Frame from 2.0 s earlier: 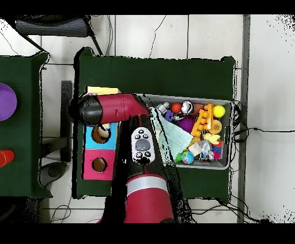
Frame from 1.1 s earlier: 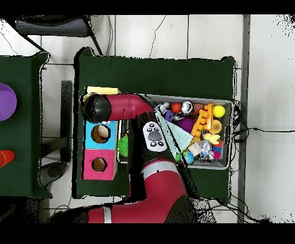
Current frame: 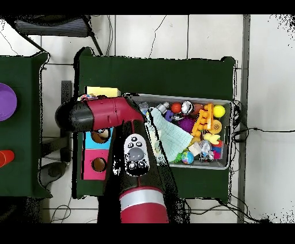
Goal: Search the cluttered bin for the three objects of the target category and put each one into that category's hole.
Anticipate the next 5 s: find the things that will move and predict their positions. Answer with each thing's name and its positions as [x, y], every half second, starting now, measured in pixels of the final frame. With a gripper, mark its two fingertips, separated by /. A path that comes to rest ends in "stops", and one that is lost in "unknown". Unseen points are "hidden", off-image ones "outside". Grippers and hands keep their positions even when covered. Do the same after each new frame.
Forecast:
blue plastic cup: hidden hidden [3, 191] [8, 191] [14, 190] stops
gripper: [98, 106]/[98, 106] [93, 109]/[93, 109] [93, 112]/[93, 112] [94, 121]/[94, 121] [95, 132]/[95, 132] [93, 130]/[93, 130] [84, 123]/[84, 123] [79, 119]/[79, 119] [87, 117]/[87, 117] [95, 116]/[95, 116] [94, 113]/[94, 113]

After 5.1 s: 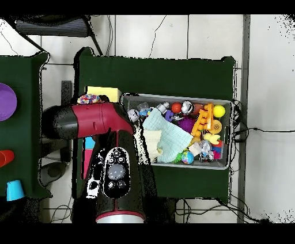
polka-dot cloth: [92, 105] [92, 105] [92, 104] [91, 103] [88, 100] [88, 100] [90, 100] [92, 100] [94, 101] [94, 101] hidden
gripper: [94, 112]/[94, 112] [92, 112]/[92, 112] [90, 111]/[90, 111] [92, 106]/[92, 106] [93, 93]/[93, 93] [97, 93]/[97, 93] [101, 94]/[101, 94] [105, 95]/[105, 95] [110, 97]/[110, 97] [110, 98]/[110, 98] [109, 100]/[109, 100]

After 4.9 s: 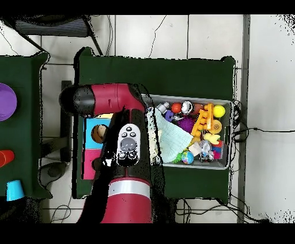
gripper: [109, 99]/[109, 99] [107, 102]/[107, 102] [103, 107]/[103, 107] [102, 102]/[102, 102] [102, 102]/[102, 102] [101, 105]/[101, 105] [99, 104]/[99, 104] [99, 104]/[99, 104] [99, 113]/[99, 113] [93, 120]/[93, 120] [92, 128]/[92, 128]

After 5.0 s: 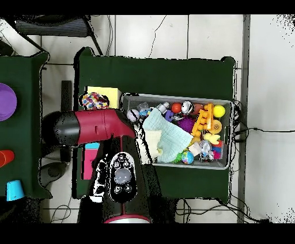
gripper: [92, 128]/[92, 128] [91, 137]/[91, 137] [86, 141]/[86, 141] [81, 139]/[81, 139] [73, 129]/[73, 129] [69, 123]/[69, 123] [78, 115]/[78, 115] [87, 113]/[87, 113] [90, 111]/[90, 111] [90, 107]/[90, 107] [92, 107]/[92, 107]

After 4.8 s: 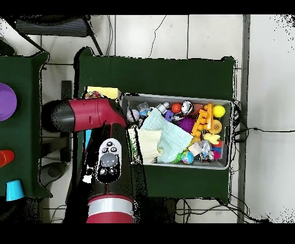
gripper: [91, 107]/[91, 107] [96, 104]/[96, 104] [101, 99]/[101, 99] [103, 99]/[103, 99] [106, 99]/[106, 99] [108, 100]/[108, 100] [107, 102]/[107, 102] [106, 106]/[106, 106] [105, 107]/[105, 107] stops

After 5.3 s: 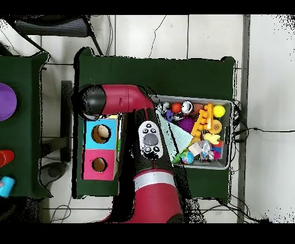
gripper: [103, 107]/[103, 107] [104, 108]/[104, 108] [107, 113]/[107, 113] [110, 118]/[110, 118] [109, 110]/[109, 110] [108, 101]/[108, 101] [105, 104]/[105, 104] [103, 107]/[103, 107] [103, 106]/[103, 106] [99, 101]/[99, 101] [108, 88]/[108, 88]

